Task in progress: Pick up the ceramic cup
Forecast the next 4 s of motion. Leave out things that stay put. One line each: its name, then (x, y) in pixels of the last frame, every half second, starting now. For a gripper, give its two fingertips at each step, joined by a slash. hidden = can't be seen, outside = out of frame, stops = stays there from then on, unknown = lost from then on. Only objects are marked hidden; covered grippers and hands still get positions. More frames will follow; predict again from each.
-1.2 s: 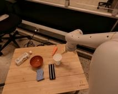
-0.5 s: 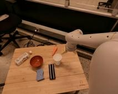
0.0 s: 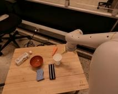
white ceramic cup: (58, 59) (58, 59) (58, 59) (58, 59) (58, 59) (58, 59) (58, 59) (58, 59) (61, 55)
robot's right gripper: (62, 53)/(74, 52) (62, 53)/(74, 52) (62, 53)/(74, 52) (62, 53)/(74, 52) (61, 53)/(73, 52) (59, 55)/(71, 54) (58, 57)/(69, 55) (59, 59)/(65, 58) (62, 55)/(63, 55)

